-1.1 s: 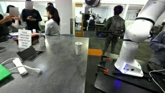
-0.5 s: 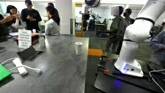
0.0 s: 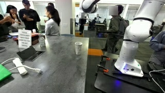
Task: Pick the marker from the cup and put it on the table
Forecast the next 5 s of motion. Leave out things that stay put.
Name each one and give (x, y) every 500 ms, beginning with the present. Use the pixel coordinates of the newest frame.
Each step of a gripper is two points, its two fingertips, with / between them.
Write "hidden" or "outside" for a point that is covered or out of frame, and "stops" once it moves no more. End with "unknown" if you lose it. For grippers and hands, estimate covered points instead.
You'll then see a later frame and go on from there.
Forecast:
gripper: (82, 33)/(80, 35) (81, 38)/(80, 39) (78, 41)/(77, 42) (79, 42)/(78, 43) (79, 43)/(78, 44) (79, 45)/(78, 46) (78, 45)/(78, 46) (78, 46)/(78, 46) (78, 46)/(78, 46) (77, 44)/(77, 45) (77, 41)/(76, 41)

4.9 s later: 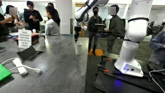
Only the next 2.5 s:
white marker with blue cap: (77, 45) (77, 41) (75, 40) (73, 47) (71, 56) (64, 60)
gripper: (76, 41)/(76, 41) (77, 37)/(77, 37) (74, 36)/(74, 36) (72, 43)/(72, 44) (69, 51)/(69, 52) (65, 51)/(64, 53)

